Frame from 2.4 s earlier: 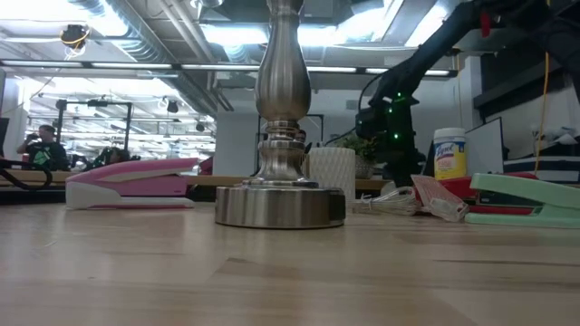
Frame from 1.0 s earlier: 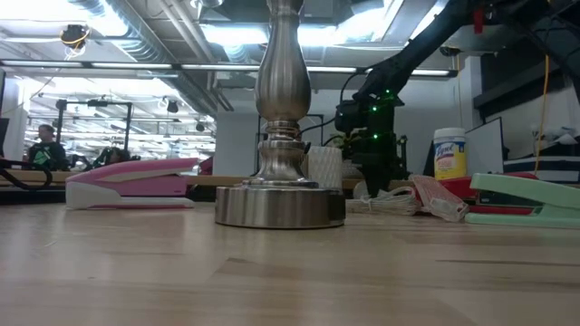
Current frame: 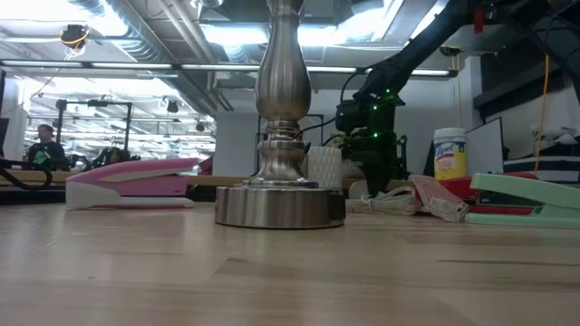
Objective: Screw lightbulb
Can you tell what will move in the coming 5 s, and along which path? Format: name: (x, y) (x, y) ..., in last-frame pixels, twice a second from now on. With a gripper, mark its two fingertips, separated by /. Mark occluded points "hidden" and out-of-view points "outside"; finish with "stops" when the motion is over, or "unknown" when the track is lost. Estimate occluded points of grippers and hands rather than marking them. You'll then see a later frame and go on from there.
white light bulb: (367, 193) (371, 193) (370, 193) (372, 193) (390, 192) (393, 176) (378, 126) (372, 86) hidden hidden hidden
robot's right gripper: (372, 196)/(377, 196) (380, 196)/(385, 196) (373, 197)/(379, 196) (379, 197)/(384, 196) (408, 195)/(411, 195) (407, 182)/(411, 182) (381, 128)/(387, 130) (367, 54)/(373, 62) outside outside outside

